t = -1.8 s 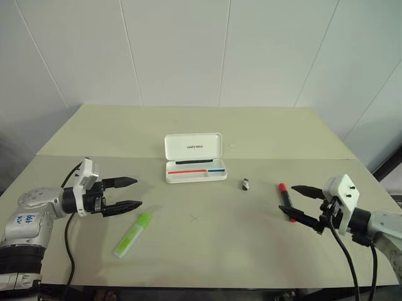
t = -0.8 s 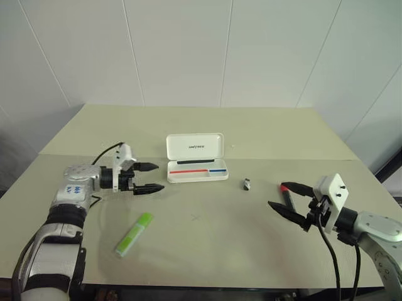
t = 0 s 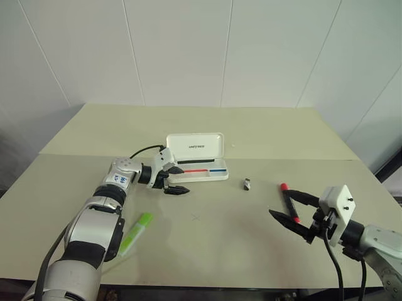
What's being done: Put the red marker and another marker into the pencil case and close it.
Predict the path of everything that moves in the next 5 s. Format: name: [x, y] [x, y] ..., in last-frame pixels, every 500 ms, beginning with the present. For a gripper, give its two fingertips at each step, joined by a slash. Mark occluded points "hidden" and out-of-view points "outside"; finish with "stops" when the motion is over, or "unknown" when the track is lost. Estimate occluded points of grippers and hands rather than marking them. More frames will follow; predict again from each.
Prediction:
white pencil case: [197, 158] [193, 156] [191, 155] [204, 170] [217, 186] [223, 196] [225, 200] stops
left gripper: [184, 172]/[190, 191] [184, 175]/[187, 185] [184, 177]/[186, 182] [191, 195]/[192, 199] [198, 212]/[198, 217] [203, 223]/[204, 228] [206, 226]/[206, 237] [208, 225]/[208, 250] [210, 215]/[211, 247] [198, 200]/[198, 231] [177, 192]/[177, 221]
right gripper: [283, 191]/[269, 210] [285, 190]/[271, 210] [287, 191]/[273, 210] [287, 190]/[274, 210] [288, 189]/[275, 210] [288, 189]/[276, 209] [289, 189]/[276, 210] [289, 189]/[276, 209] [288, 190]/[274, 208] [292, 193]/[275, 206] [296, 195]/[276, 203]

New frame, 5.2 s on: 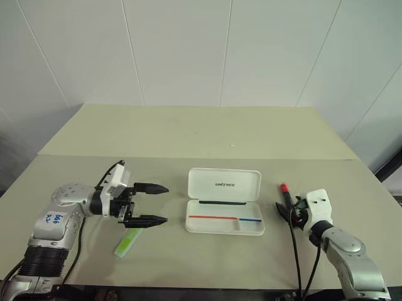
red and black marker: [289, 203] [289, 203] [290, 194] [283, 163] [231, 193] [224, 203] [224, 208] [225, 204] stops
left gripper: [169, 191]/[168, 219] [169, 192]/[167, 223] [166, 191]/[165, 221] [156, 183]/[158, 211] [155, 187]/[156, 216] [156, 188]/[158, 218] [158, 188]/[160, 218] [163, 186]/[166, 216] [150, 184]/[165, 206] [134, 204]/[152, 221] [128, 218]/[146, 231]
right gripper: [296, 196]/[275, 202] [293, 200]/[274, 203] [293, 194]/[285, 196] [285, 161]/[278, 166] [234, 189]/[231, 198] [225, 198]/[224, 206] [223, 196]/[223, 216] [220, 188]/[219, 215] [241, 188]/[237, 215] [243, 190]/[239, 216] [248, 189]/[243, 214]

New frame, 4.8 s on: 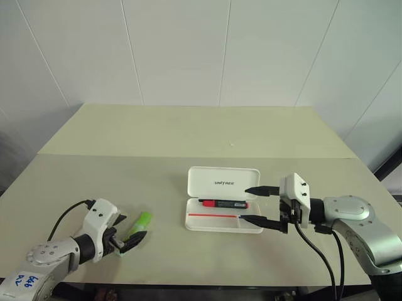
green highlighter: [134, 234] [135, 231] [138, 227] [149, 213] [179, 202] [196, 205] [209, 212] [214, 214] [216, 217] [217, 221] [217, 222]
left gripper: [127, 216]/[147, 231] [130, 219]/[145, 229] [136, 219]/[147, 226] [150, 206]/[158, 214] [182, 195]/[186, 208] [200, 199]/[202, 211] [211, 204]/[214, 218] [217, 206]/[219, 220] [220, 208]/[221, 224] [219, 203]/[222, 230] [216, 200]/[220, 227]
right gripper: [244, 191]/[239, 216] [254, 186]/[249, 211] [271, 189]/[268, 215] [291, 194]/[291, 220] [304, 198]/[305, 225] [305, 202]/[304, 230] [308, 206]/[306, 233] [309, 207]/[307, 234] [310, 207]/[307, 234] [310, 204]/[305, 230] [308, 204]/[304, 230]

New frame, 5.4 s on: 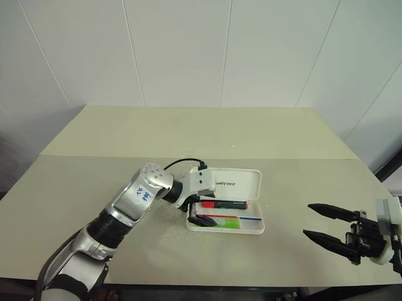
white pencil case: [225, 201] [225, 201] [224, 200] [216, 199] [209, 198] [206, 198] [202, 197] [206, 197] stops
red and black marker: [224, 204] [224, 204] [223, 204] [216, 204] [210, 203] [206, 202] [202, 201] [206, 200] stops
green highlighter: [217, 222] [217, 222] [215, 222] [209, 221] [203, 220] [201, 220] [199, 219] [202, 218] stops
small black and white eraser: hidden hidden hidden hidden hidden hidden [236, 179] [243, 172] [244, 171] [250, 161] [249, 157]
left gripper: [212, 198]/[217, 224] [200, 185]/[201, 215] [179, 174]/[178, 205] [171, 176]/[170, 207] [173, 177]/[172, 208] [174, 176]/[174, 207] [176, 174]/[175, 206] [177, 173]/[177, 205] [177, 171]/[177, 203] [179, 171]/[178, 203] [181, 175]/[180, 207]
right gripper: [307, 205]/[303, 231] [304, 184]/[294, 203] [283, 181]/[272, 196] [263, 184]/[252, 198] [252, 180]/[242, 192] [246, 175]/[235, 186] [239, 171]/[229, 181] [243, 170]/[236, 176] [246, 170]/[240, 175] [254, 162]/[250, 165] [254, 156]/[250, 162]

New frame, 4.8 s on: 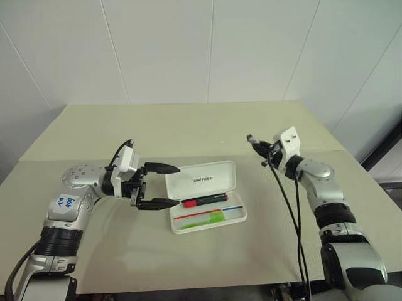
white pencil case: [205, 197] [210, 196] stops
red and black marker: [205, 201] [210, 200] stops
small black and white eraser: [252, 140] [244, 182] [236, 197] [240, 207] [241, 213] [239, 213] [239, 212] stops
left gripper: [181, 171]/[180, 203] [182, 181]/[180, 213] [177, 195]/[173, 228] [172, 198]/[169, 232] [172, 198]/[169, 232] [173, 191]/[171, 222] [175, 180]/[175, 206] [177, 168]/[179, 190] [172, 164]/[173, 174] [166, 159]/[166, 161] [175, 169]/[175, 172]
right gripper: [258, 141]/[252, 144] [249, 179]/[246, 187] [241, 193]/[238, 201] [245, 201]/[243, 210] [241, 202]/[245, 217] [245, 194]/[249, 217] [252, 186]/[254, 210] [260, 177]/[260, 202] [263, 175]/[263, 200] [265, 175]/[264, 199] [281, 176]/[281, 200]

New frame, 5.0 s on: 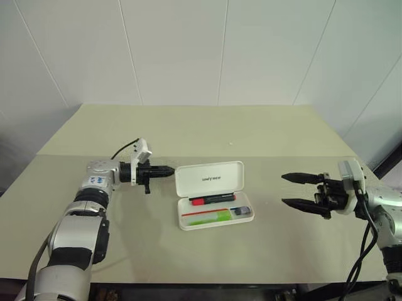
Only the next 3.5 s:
white pencil case: [213, 196] [214, 199] [215, 209] stops
left gripper: [175, 169]/[175, 172] [183, 174]/[183, 178] [188, 202]/[187, 205] [189, 216]/[188, 219] [202, 213]/[201, 216] [192, 205]/[189, 217] [181, 197]/[177, 219] [168, 187]/[163, 218]

